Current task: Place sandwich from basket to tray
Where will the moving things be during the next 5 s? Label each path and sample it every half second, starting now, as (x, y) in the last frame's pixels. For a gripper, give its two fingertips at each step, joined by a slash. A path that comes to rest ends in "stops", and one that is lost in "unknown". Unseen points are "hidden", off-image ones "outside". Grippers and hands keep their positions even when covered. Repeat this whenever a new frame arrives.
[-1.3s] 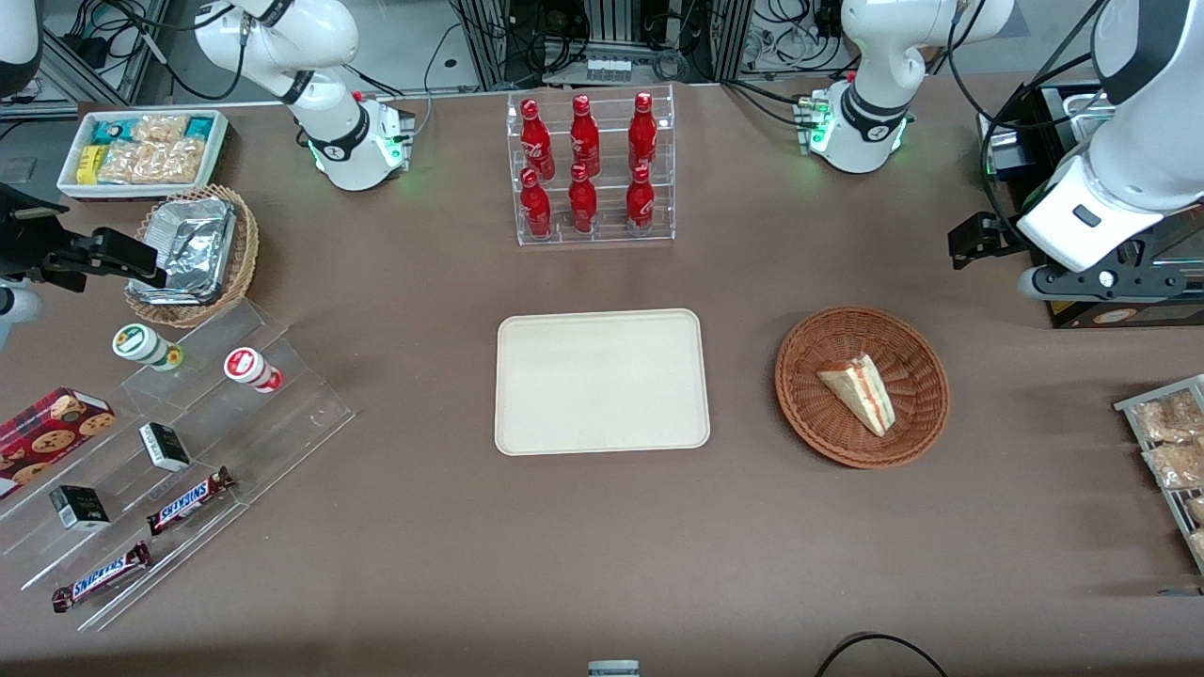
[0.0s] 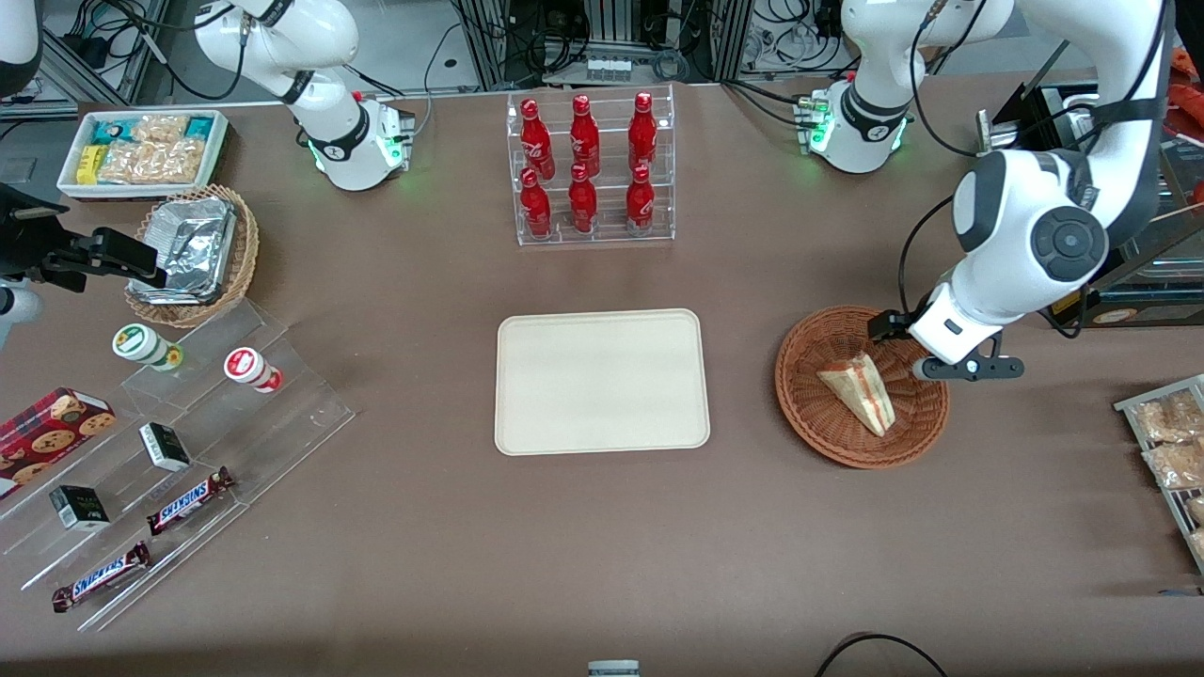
triangular sandwich: (860, 391) (860, 391) (860, 391) (860, 391) (860, 391) (859, 391) (828, 394) (752, 402) (676, 410) (633, 398) (601, 380)
gripper: (879, 339)/(936, 338) (859, 361)/(909, 342) (855, 384)/(889, 349) (847, 390)/(877, 353) (841, 395)/(869, 361) (849, 387)/(860, 373) (843, 381)/(851, 374) (752, 384)/(762, 379) (667, 389)/(677, 386) (609, 366)/(619, 364) (595, 356)/(604, 354)

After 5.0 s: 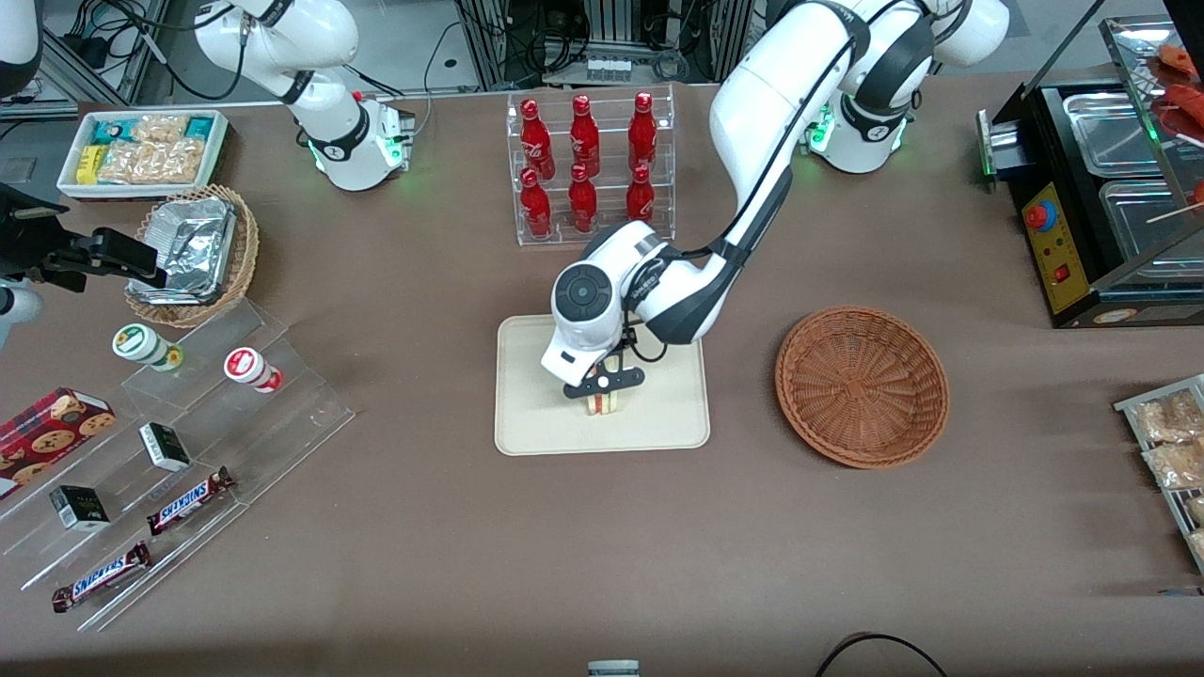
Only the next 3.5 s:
gripper: (595, 357)/(604, 354) (589, 363)/(608, 359) (569, 366)/(620, 354) (601, 371)/(656, 354) (690, 383)/(747, 365) (792, 366)/(854, 355) (861, 333)/(929, 337) (953, 278)/(1028, 287)

